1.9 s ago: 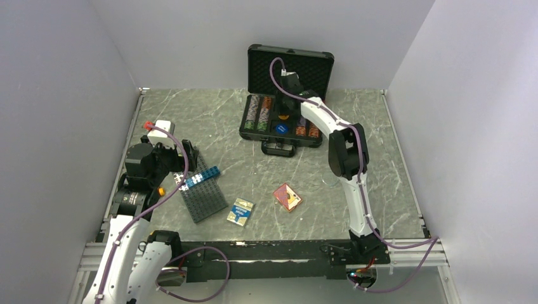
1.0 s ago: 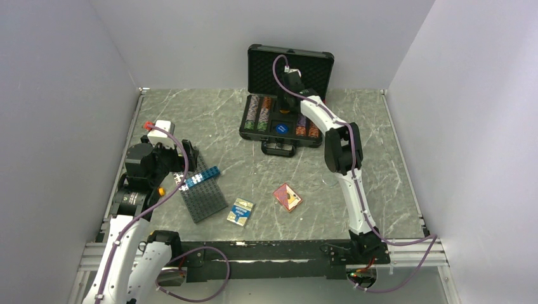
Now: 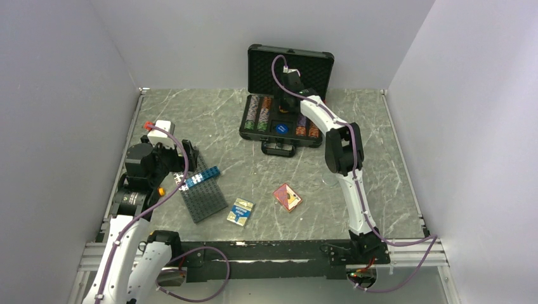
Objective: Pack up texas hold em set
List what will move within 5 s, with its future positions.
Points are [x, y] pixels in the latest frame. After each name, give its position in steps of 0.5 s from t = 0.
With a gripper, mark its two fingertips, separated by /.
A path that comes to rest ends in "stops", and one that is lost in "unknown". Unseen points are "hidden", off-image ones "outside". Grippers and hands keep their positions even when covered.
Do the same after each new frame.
robot's left gripper: [172, 147]/[198, 150] [172, 147]/[198, 150] [172, 147]/[198, 150] [172, 147]/[198, 150] [170, 148]/[196, 150] [170, 148]/[196, 150] [176, 150]/[200, 152] [179, 150]/[203, 153] [188, 149]/[211, 155] [213, 157]/[230, 166] [237, 167]/[246, 178]
robot's right gripper: [278, 108]/[293, 108] [282, 104]/[290, 104] [283, 111]/[289, 110] [280, 111]/[289, 110] [273, 102]/[289, 100] [283, 156]/[300, 148] [286, 197]/[302, 187] [283, 205]/[298, 192] [282, 205]/[297, 193] [281, 201]/[292, 191] [256, 190]/[266, 175]

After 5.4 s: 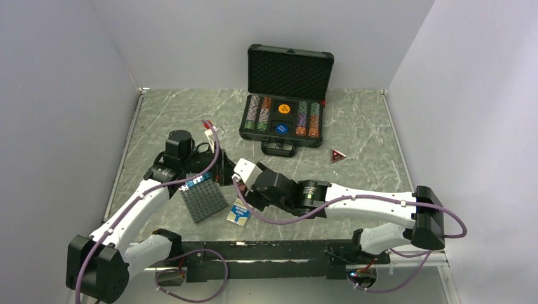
red card deck: [241, 184] [240, 184] [238, 179] [237, 164] [238, 162] [236, 164] [259, 146] [290, 122] [294, 119] [288, 124] [287, 124]
robot's left gripper: [241, 170]/[248, 179] [247, 178]/[249, 182] [247, 181]/[248, 182] [231, 161]/[232, 163] [231, 161]/[232, 164] [231, 164]/[232, 167] [215, 146]/[228, 159] [208, 150]/[225, 160] stops
robot's right gripper: [250, 194]/[259, 178] [248, 190]/[258, 174] [244, 189]/[259, 164] [251, 162]/[269, 148] [242, 165]/[251, 154] [241, 164]/[242, 162] [276, 131]/[279, 130] [302, 114]/[305, 115] [294, 120]/[297, 121] [291, 123]/[293, 124] [290, 123]/[293, 124]

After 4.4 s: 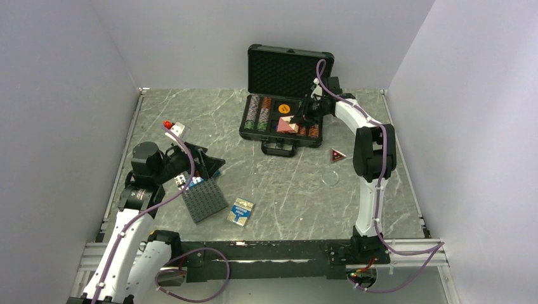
robot's right gripper: [291, 123]/[294, 124] [290, 123]/[293, 124] [289, 122]/[292, 124] [289, 122]/[292, 124] [290, 120]/[293, 122] [287, 121]/[290, 123] [286, 123]/[289, 124] [281, 123]/[293, 127] [290, 118]/[306, 122] [289, 124]/[299, 126] [289, 128]/[296, 129]

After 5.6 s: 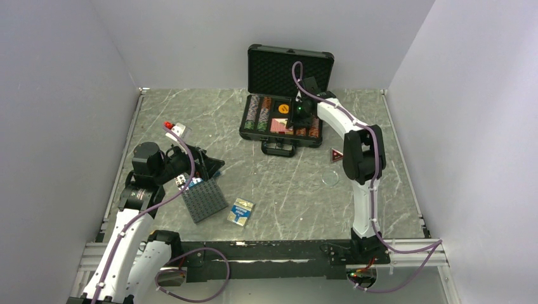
robot's left gripper: [206, 151]/[224, 161] [206, 151]/[224, 161] [206, 151]/[224, 161] [206, 151]/[224, 161] [206, 151]/[223, 161] [201, 151]/[220, 159] [220, 170]/[240, 182] [236, 195]/[254, 210] [233, 197]/[252, 211] [237, 203]/[249, 213] [246, 187]/[259, 199]
robot's right gripper: [286, 128]/[293, 129] [282, 129]/[292, 130] [283, 128]/[296, 128] [289, 122]/[293, 122] [291, 128]/[292, 128] [287, 131]/[297, 131] [297, 137]/[316, 137] [302, 149]/[322, 148] [302, 152]/[321, 150] [302, 152]/[321, 151] [289, 154]/[304, 155]

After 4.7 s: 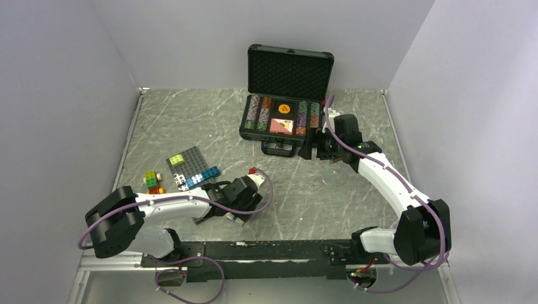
blue card deck: [240, 212] hidden hidden hidden [283, 148] [292, 113] [287, 103] stops
robot's left gripper: [237, 202]/[250, 212] [255, 174]/[265, 190] [257, 178]/[263, 196] [255, 175]/[263, 196] [228, 137]/[248, 153] [198, 136]/[221, 143] [195, 135]/[219, 141] stops
robot's right gripper: [299, 153]/[317, 152] [277, 165]/[289, 167] [261, 182]/[269, 184] [259, 185]/[261, 186] [296, 140]/[299, 141] [292, 114]/[295, 116] [288, 103]/[291, 105] [287, 103]/[290, 105] [287, 104]/[294, 108] [292, 101]/[305, 106] [291, 102]/[299, 104]

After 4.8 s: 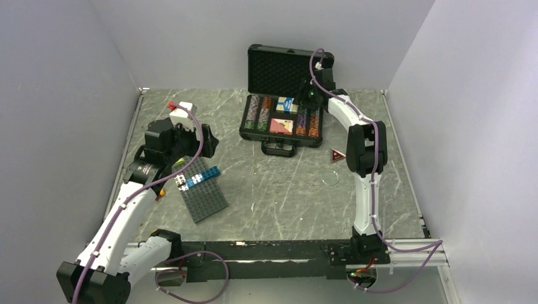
robot's right gripper: [293, 103]/[303, 106] [289, 104]/[295, 105] [283, 106]/[296, 107] [287, 95]/[295, 95] [280, 97]/[286, 97] [280, 102]/[285, 101] [275, 106]/[283, 105] [281, 113]/[299, 110] [327, 137]/[350, 139] [332, 155]/[353, 158] [330, 156]/[349, 158]

